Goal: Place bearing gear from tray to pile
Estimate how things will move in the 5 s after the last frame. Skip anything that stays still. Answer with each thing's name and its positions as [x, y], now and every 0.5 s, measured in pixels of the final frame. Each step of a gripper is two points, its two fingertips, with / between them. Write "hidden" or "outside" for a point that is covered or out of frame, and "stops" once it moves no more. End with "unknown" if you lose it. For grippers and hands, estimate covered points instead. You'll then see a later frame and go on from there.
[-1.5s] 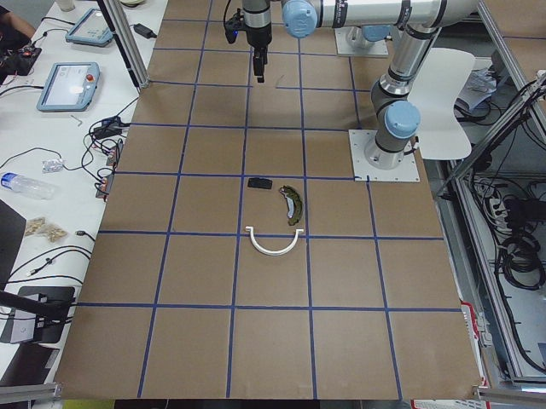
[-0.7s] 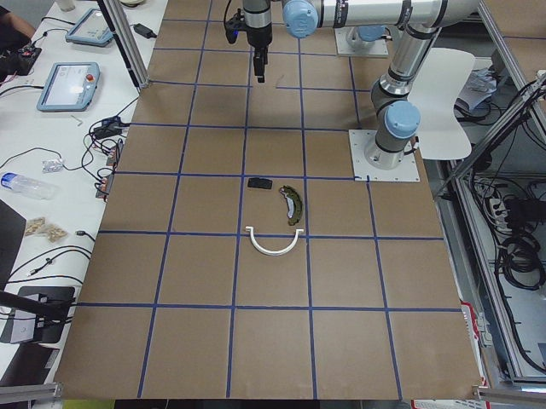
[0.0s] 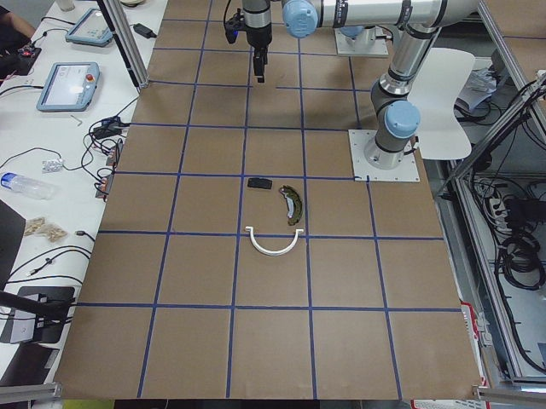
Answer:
robot's right gripper: outside outside outside outside outside outside outside outside outside [246, 12]/[246, 9] [250, 38]/[250, 35]

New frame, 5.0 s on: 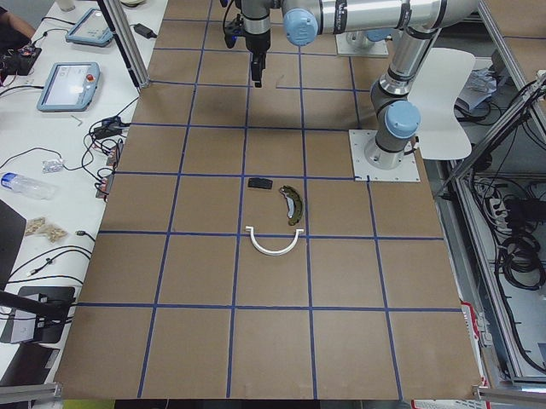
robot's left gripper: [259, 88]/[263, 71] [257, 91]/[261, 74] [256, 94]/[260, 77] [256, 98]/[259, 81] [250, 94]/[253, 78] [250, 92]/[254, 78] [252, 96]/[257, 83] [253, 98]/[258, 87] [255, 98]/[258, 90] [256, 95]/[258, 91] [244, 91]/[246, 87]
robot's right gripper: [249, 35]/[249, 32] [253, 66]/[254, 63] [259, 90]/[261, 83] [245, 58]/[247, 47] outside outside outside outside outside outside outside

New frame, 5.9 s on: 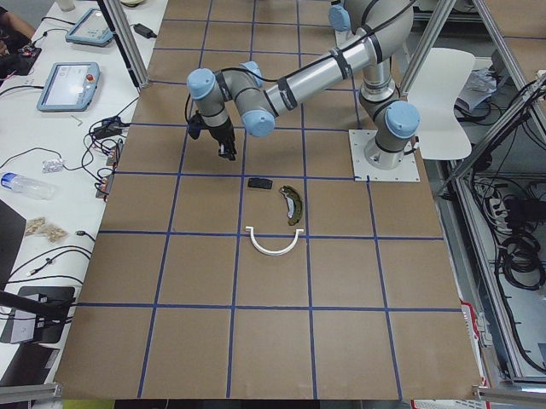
small black bearing gear: [231, 158] [246, 191] [252, 197] [258, 200] [264, 202] stops
small black bearing gear: hidden hidden hidden hidden [263, 25] hidden hidden hidden hidden [266, 95] [266, 95]
robot's left gripper: [234, 160]/[235, 155] [250, 193]/[251, 188] [259, 198]/[260, 193] [262, 199]/[262, 194] [266, 203]/[267, 197] [261, 206]/[262, 187] [241, 187]/[245, 167] [230, 156]/[233, 137] [232, 123]/[233, 106] [240, 97]/[242, 82] [249, 93]/[251, 79]
robot's right gripper: outside outside outside outside [265, 25]/[265, 22] [268, 70]/[268, 66] [269, 89]/[269, 86] [262, 84]/[262, 75] [251, 43]/[252, 33] [250, 4]/outside outside

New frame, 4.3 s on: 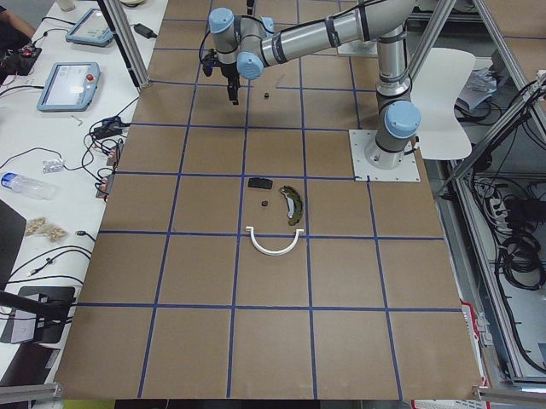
small black bearing gear: [266, 95] [266, 95] [266, 95] [266, 95] [266, 95] [266, 95] [264, 96] [255, 99] [246, 102] [244, 137] [245, 181]
robot's left gripper: [236, 106]/[238, 91] [245, 93]/[247, 78] [253, 96]/[256, 82] [259, 99]/[262, 86] [265, 101]/[267, 88] [267, 100]/[269, 92] [267, 98]/[268, 94] [262, 95]/[263, 92] [247, 105]/[248, 100] [243, 146]/[243, 141] [252, 184]/[254, 179]
robot's right gripper: [251, 18]/[253, 8] outside outside outside stops

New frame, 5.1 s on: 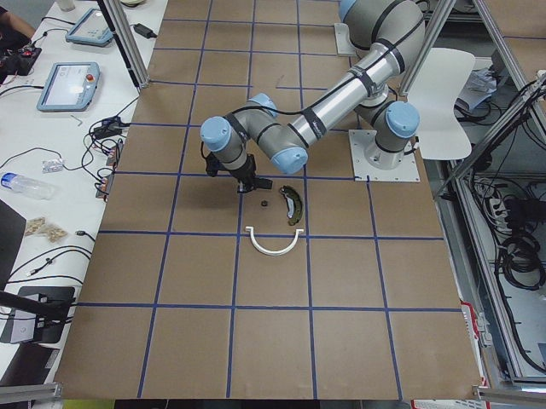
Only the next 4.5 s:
small black bearing gear: [245, 189] [252, 198] [259, 207] [263, 211] stops
robot's left gripper: [254, 189]/[256, 183] [262, 207]/[263, 202] [266, 212]/[267, 207] [267, 211]/[268, 206] [266, 215]/[268, 203] [253, 205]/[256, 188] [232, 158]/[236, 137] [232, 109]/[237, 90] [247, 76]/[251, 58] [259, 75]/[264, 58]

